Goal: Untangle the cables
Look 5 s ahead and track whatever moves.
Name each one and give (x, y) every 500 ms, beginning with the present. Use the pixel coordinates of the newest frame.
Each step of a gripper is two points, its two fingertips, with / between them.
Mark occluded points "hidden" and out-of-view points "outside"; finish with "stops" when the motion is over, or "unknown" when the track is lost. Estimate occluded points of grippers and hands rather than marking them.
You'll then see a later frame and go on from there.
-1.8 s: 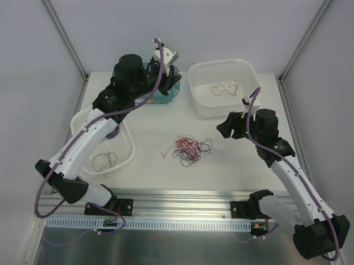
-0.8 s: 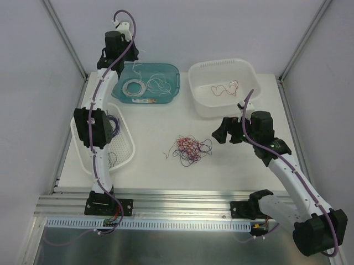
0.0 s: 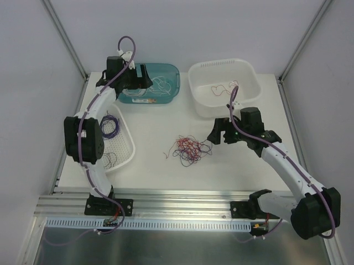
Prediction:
long red cable: (188, 147) (188, 147) (188, 147) (182, 126) (182, 127) (184, 135) (183, 135) (180, 138) (179, 141) (178, 142) (184, 136)
red cable: (185, 147) (185, 147) (186, 147) (179, 127) (180, 128) (183, 138) (180, 139) (174, 142) (174, 144) (173, 145) (172, 148)
red cable: (188, 150) (188, 150) (188, 150) (182, 129) (182, 131) (185, 140) (181, 142) (175, 144) (174, 146) (173, 148) (171, 151)
short purple cable: (189, 155) (189, 155) (188, 154) (182, 135) (182, 138) (184, 149) (178, 150) (170, 153) (169, 155) (168, 156) (167, 159)
long purple cable: (195, 151) (195, 151) (194, 152) (187, 135) (186, 138) (187, 150) (185, 148) (178, 149) (176, 151) (175, 152) (174, 154)
robot's left gripper: (137, 83)/(153, 83) (147, 117)/(163, 121) (152, 143)/(168, 147) (158, 143)/(174, 146) (170, 134)/(183, 134) (181, 140)/(184, 140) (181, 133)/(181, 133) (168, 142)/(169, 142) (169, 144)/(170, 144) (168, 145)/(169, 145) (164, 148)/(167, 147)
robot's right gripper: (208, 138)/(223, 135) (195, 139)/(206, 134) (190, 143)/(193, 141) (186, 124)/(186, 124) (185, 132)/(185, 132) (188, 132)/(188, 132) (216, 133)/(217, 133) (210, 144)/(219, 144) (190, 139)/(198, 138) (185, 138)/(186, 138) (201, 116)/(201, 116)

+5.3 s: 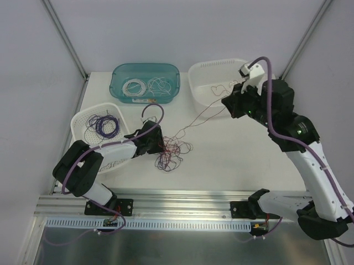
long red cable: (191, 128) (220, 114) (222, 121) (211, 143) (212, 148) (213, 152) (215, 152) (222, 136) (228, 121) (243, 111) (256, 106)
red cable: (170, 151) (170, 151) (168, 150) (166, 151) (166, 152) (166, 152) (167, 152) (169, 149) (170, 146) (172, 143) (173, 140)
red cable: (170, 153) (170, 153) (168, 153) (168, 154) (168, 154) (168, 155) (168, 154) (171, 150) (173, 146) (174, 144) (174, 141)
short purple cable: (167, 160) (169, 158) (169, 157) (169, 156) (169, 156) (169, 156) (170, 155) (173, 151) (176, 148) (178, 146) (177, 141)
long purple cable: (174, 155) (174, 154) (173, 151) (171, 151) (171, 151) (171, 152) (172, 151) (175, 149) (178, 147) (180, 146) (180, 142)
robot's right gripper: (223, 99)/(223, 99) (286, 73)/(286, 73) (281, 86)/(281, 86) (243, 145)/(259, 146) (197, 145)/(207, 138) (177, 146)/(183, 141) (184, 139)/(184, 139) (220, 104)/(220, 104) (250, 83)/(250, 83) (289, 56)/(289, 56) (314, 50)/(314, 50)

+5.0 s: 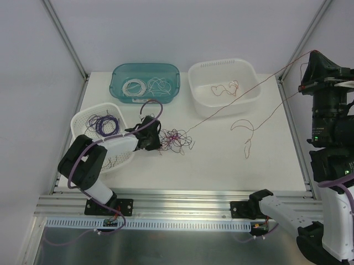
long red cable: (257, 105) (256, 145) (256, 165) (254, 166) (253, 166) (252, 166) (256, 140) (263, 100) (234, 73) (226, 97) (226, 97)
red cable: (173, 140) (170, 145) (169, 148) stops
red cable: (174, 141) (173, 147) (169, 156) stops
robot's left gripper: (158, 147)/(159, 147) (155, 145)/(158, 145) (152, 139)/(163, 138) (149, 142)/(160, 141) (148, 147)/(159, 147) (147, 148)/(158, 149) (147, 149)/(158, 149) (148, 147)/(159, 147) (146, 147)/(161, 147) stops
robot's right gripper: (317, 50)/(317, 50) (270, 100)/(270, 100) (254, 152)/(257, 154) (251, 156)/(267, 167) (255, 152)/(268, 166) (261, 155)/(261, 155) (260, 129)/(260, 129) (270, 45)/(270, 45) (240, 33)/(240, 33) (225, 72)/(234, 76) (253, 95)/(263, 98)

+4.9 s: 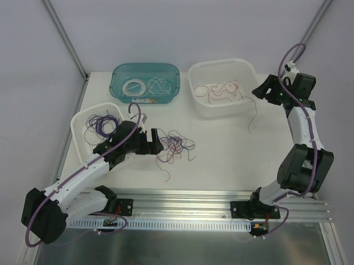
long red cable: (226, 97) (226, 97) (224, 96) (219, 86) (217, 92) stops
red cable: (169, 149) (169, 149) (169, 149) (169, 149) (169, 149) (169, 149) (169, 149) (170, 149) (171, 144) (163, 128) (137, 121)
red cable: (168, 157) (168, 157) (168, 157) (168, 157) (168, 157) (168, 157) (168, 157) (169, 157) (183, 161) (219, 147) (231, 164)
short purple cable: (173, 142) (173, 142) (173, 142) (173, 142) (173, 142) (173, 142) (173, 142) (174, 142) (179, 142) (211, 131) (156, 147)
long purple cable: (179, 144) (179, 144) (179, 144) (179, 144) (179, 144) (179, 144) (179, 144) (181, 145) (186, 145) (218, 136) (232, 148)
robot's left gripper: (146, 146)/(163, 147) (146, 146)/(163, 147) (147, 147)/(164, 148) (147, 147)/(164, 147) (147, 147)/(164, 147) (150, 150)/(166, 149) (155, 149)/(161, 147) (159, 148)/(159, 148) (156, 138)/(157, 138) (150, 118)/(150, 118) (138, 99)/(138, 99)
robot's right gripper: (253, 91)/(264, 95) (249, 106)/(256, 108) (245, 100)/(245, 100) (235, 66)/(235, 66) (227, 73)/(240, 80) (196, 119)/(210, 118) (187, 140)/(201, 138) (176, 139)/(190, 138) (187, 142)/(187, 142) (222, 130)/(222, 130) (235, 144)/(245, 146)

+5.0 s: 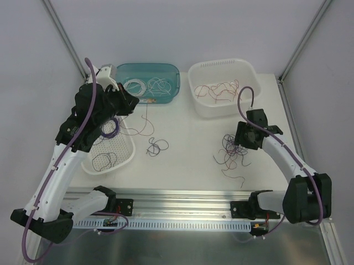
red cable: (137, 121) (159, 120) (165, 125) (177, 126) (186, 117) (208, 87) (220, 71) (218, 91) stops
short purple cable: (156, 147) (151, 147) (151, 147) (151, 147) (151, 147) (151, 147) (151, 147) (151, 147) (151, 147) (155, 143) (163, 134)
robot's left gripper: (138, 99)/(138, 99) (150, 98)/(150, 98) (169, 105)/(170, 105) (176, 108)/(177, 108) (163, 107)/(178, 113) (147, 113)/(166, 119) (150, 131)/(168, 135) (152, 138)/(170, 139) (149, 140)/(166, 140) (149, 144)/(154, 144) (158, 129)/(158, 129)
robot's right gripper: (235, 144)/(245, 146) (207, 131)/(221, 129) (190, 113)/(202, 104) (182, 112)/(184, 109) (194, 95)/(194, 95) (225, 63)/(225, 63) (236, 51)/(236, 51) (226, 70)/(243, 69) (236, 97)/(256, 97) (231, 130)/(249, 131) (231, 131)/(249, 132)

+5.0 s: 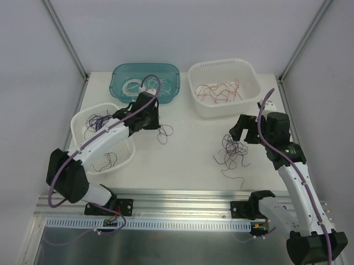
red cable: (231, 164) (231, 164) (231, 164) (231, 164) (231, 164) (224, 154) (201, 136) (204, 118) (215, 78) (211, 90) (210, 92)
short purple cable: (164, 133) (133, 131) (114, 137) (114, 144) (114, 145) (114, 145) (114, 145) hidden hidden hidden hidden
robot's left gripper: (158, 125)/(158, 125) (123, 97)/(123, 97) (107, 131)/(108, 131) (99, 138)/(118, 129) (118, 136)/(137, 132) (136, 140)/(155, 140) (153, 136)/(171, 139) (161, 138)/(177, 142) (159, 142)/(175, 146) (157, 144)/(173, 147) (160, 146)/(177, 149)
robot's right gripper: (230, 131)/(249, 132) (230, 131)/(248, 132) (230, 135)/(248, 137) (231, 145)/(247, 149) (231, 160)/(237, 162) (222, 152)/(222, 152) (201, 137)/(201, 137) (209, 115)/(209, 115) (220, 73)/(220, 73) (214, 74)/(229, 68) (232, 106)/(249, 108)

